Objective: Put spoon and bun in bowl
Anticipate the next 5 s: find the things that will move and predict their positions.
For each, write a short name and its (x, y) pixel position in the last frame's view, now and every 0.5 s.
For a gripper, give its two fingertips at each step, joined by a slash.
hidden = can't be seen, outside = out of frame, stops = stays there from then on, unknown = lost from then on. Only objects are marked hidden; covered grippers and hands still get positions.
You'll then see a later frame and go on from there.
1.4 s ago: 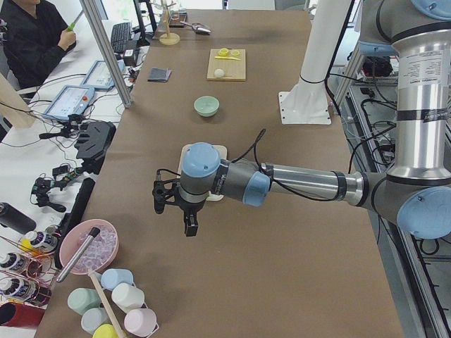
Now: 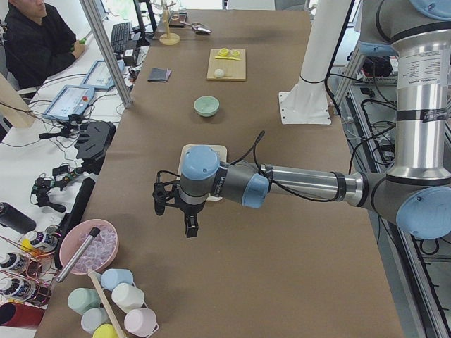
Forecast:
robot's left gripper: (188, 232)/(186, 207) (189, 234)/(187, 208) (189, 232)/(187, 207) (189, 230)/(187, 205) (189, 230)/(187, 204) (187, 227)/(187, 202) (181, 194)/(183, 172) (176, 152)/(182, 135) (180, 142)/(189, 127) (187, 145)/(197, 132) (195, 152)/(205, 139)
robot's right gripper: (227, 8)/(228, 4) (227, 8)/(228, 4) (227, 8)/(228, 4) (227, 8)/(228, 4) (227, 8)/(228, 4) (227, 8)/(227, 4) (226, 9)/(227, 4) (226, 9)/(227, 5) (225, 9)/(226, 5) (219, 9)/(220, 5) (216, 14)/(216, 10)

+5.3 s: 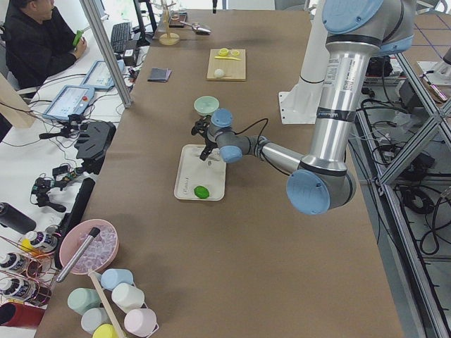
white spoon: (207, 155) (207, 155) (207, 155) (207, 155) (207, 155) (207, 155) (205, 153) (199, 143) (196, 125) (195, 112) (197, 109)
robot's left gripper: (203, 158)/(213, 146) (209, 161)/(216, 151) (211, 157)/(216, 150) (210, 156)/(215, 150) (210, 157)/(214, 150) (209, 158)/(213, 152) (209, 157)/(211, 154) (203, 147)/(205, 145) (201, 126)/(203, 123) (200, 116)/(201, 114) (201, 114)/(203, 111)
robot's right gripper: (216, 15)/(216, 11) (215, 17)/(214, 13) (214, 18)/(214, 14) (215, 18)/(214, 14) (215, 20)/(214, 15) (213, 23)/(212, 18) (212, 24)/(211, 20) (212, 26)/(211, 22) (213, 36)/(212, 32) (211, 48)/(211, 43) (214, 60)/(214, 54)

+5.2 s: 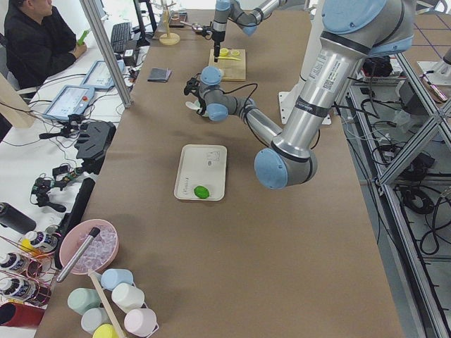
white spoon: (197, 108) (199, 108) (200, 108) (201, 108) (204, 108) (207, 109) stops
white bun: (219, 73) (219, 73) (219, 72) (217, 68) (214, 68) (211, 68) (208, 68) (205, 70) hidden hidden hidden
robot's left gripper: (203, 113)/(204, 110) (204, 112)/(206, 110) (205, 112)/(206, 110) (205, 112)/(207, 110) (211, 109)/(213, 106) (214, 107)/(215, 105) (206, 109)/(213, 99) (186, 121)/(197, 109) (167, 143)/(180, 130) (166, 153)/(178, 139) (166, 156)/(179, 142)
robot's right gripper: (215, 63)/(215, 57) (218, 71)/(218, 64) (219, 75)/(219, 68) (216, 71)/(216, 70) (210, 67)/(210, 66) (209, 66)/(209, 66) (208, 67)/(209, 66) (205, 71)/(205, 70) (200, 84)/(200, 83) (202, 100)/(202, 99) (201, 101)/(201, 96)

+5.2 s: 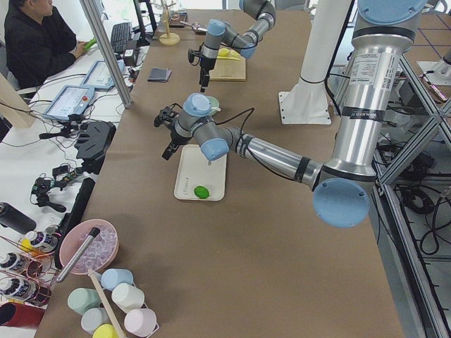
robot's left gripper: (166, 158)/(178, 144) (171, 177)/(181, 162) (173, 203)/(183, 183) (181, 243)/(189, 217) (203, 262)/(207, 234) (210, 266)/(213, 238) (210, 266)/(213, 238) (209, 262)/(212, 234) (204, 243)/(206, 216) (202, 232)/(204, 207) (203, 233)/(205, 208)
robot's right gripper: (200, 92)/(199, 85) (199, 66)/(195, 57) (194, 43)/(191, 34) (205, 20)/(203, 13) (223, 11)/(223, 5) (229, 6)/(230, 1) stops

